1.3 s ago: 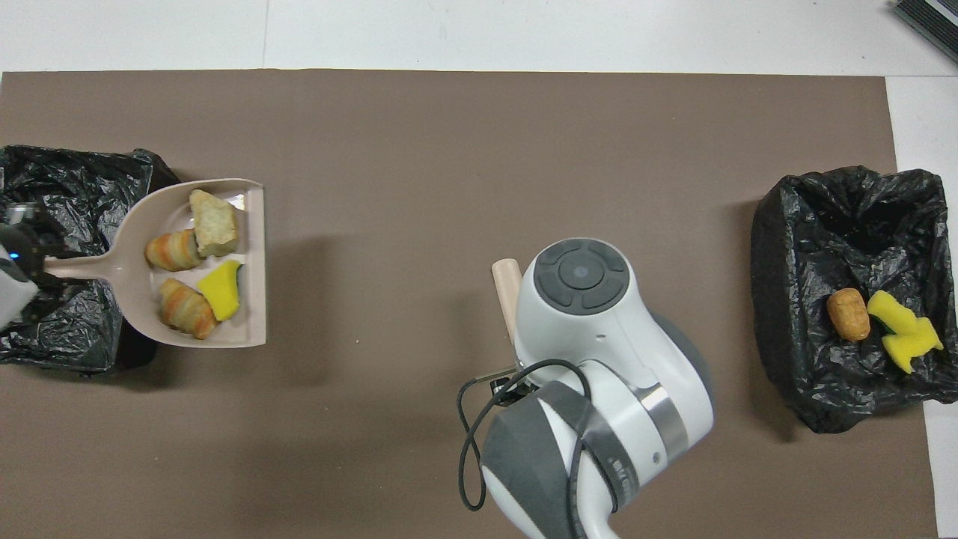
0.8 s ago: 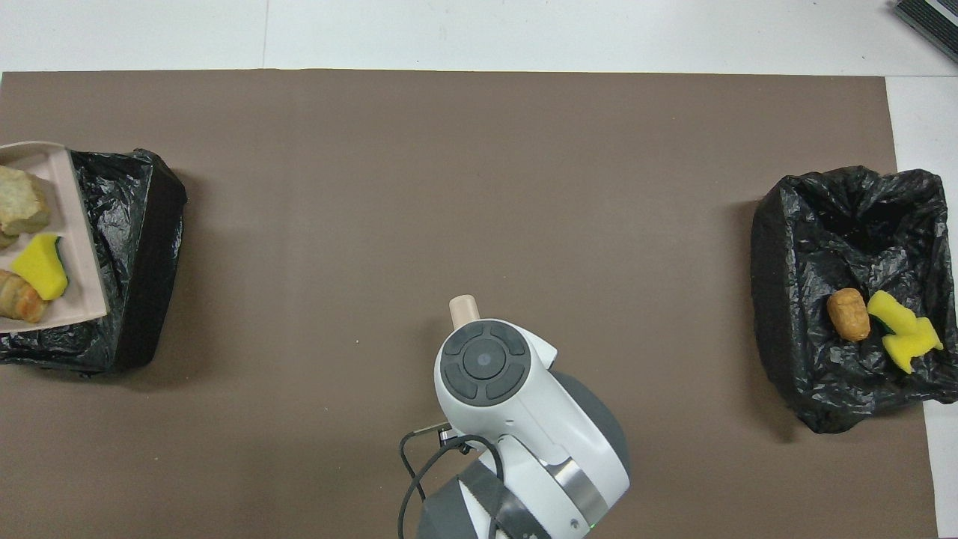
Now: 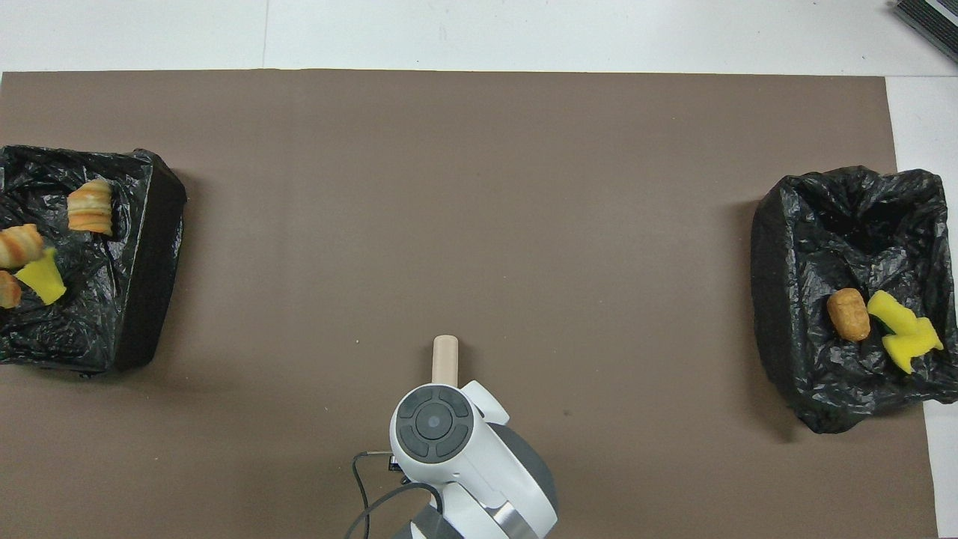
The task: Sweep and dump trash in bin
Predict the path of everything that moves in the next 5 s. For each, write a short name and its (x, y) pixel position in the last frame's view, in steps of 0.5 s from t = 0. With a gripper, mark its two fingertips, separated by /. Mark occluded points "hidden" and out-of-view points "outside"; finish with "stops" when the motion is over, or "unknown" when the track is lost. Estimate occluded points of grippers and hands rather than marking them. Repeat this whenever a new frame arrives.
beige dustpan: hidden hidden hidden (114, 233) (278, 209) (372, 180) (419, 168) (437, 167) (444, 172) stops
striped croissant: (16, 246) (70, 247) hidden hidden hidden hidden (72, 247) (72, 247) (72, 247) hidden hidden
pale bread chunk: (3, 289) (81, 287) hidden hidden hidden hidden (85, 290) (85, 290) (85, 290) hidden (85, 290)
robot's left gripper: outside outside outside outside (233, 279)/(213, 266) (352, 267)/(331, 260) (428, 236)/(409, 235) (455, 235)/(436, 236) (461, 237)/(428, 238) (412, 235)/(351, 229) (244, 252)/(161, 244)
robot's right gripper: (451, 468)/(435, 468) (458, 465)/(413, 465) (508, 418)/(440, 414) (598, 329)/(528, 331) (759, 244)/(685, 252) (880, 245)/(800, 246) (908, 263)/(827, 259) stops

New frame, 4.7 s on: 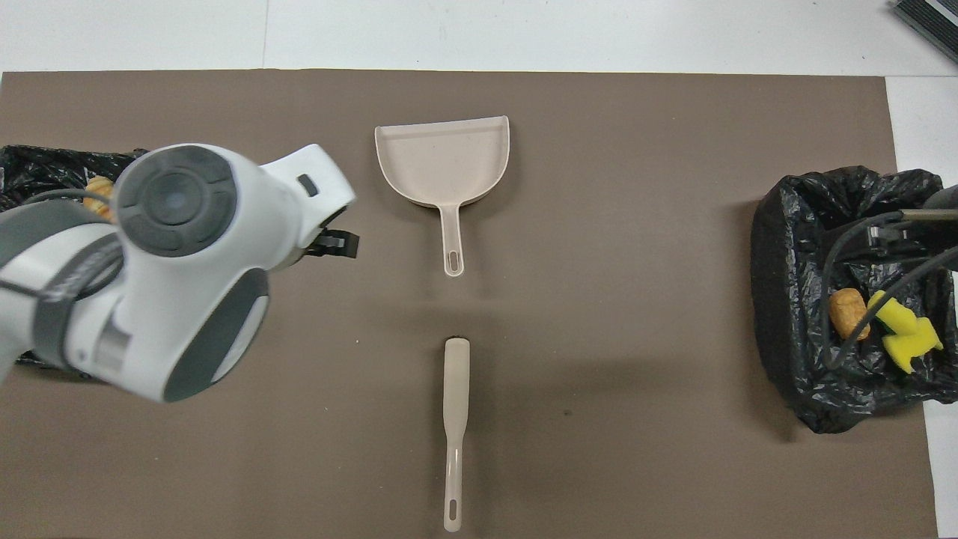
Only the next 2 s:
robot's left gripper: (336, 243)/(266, 233) (180, 259)/(92, 250) (70, 243)/outside (71, 225)/outside (78, 230)/outside

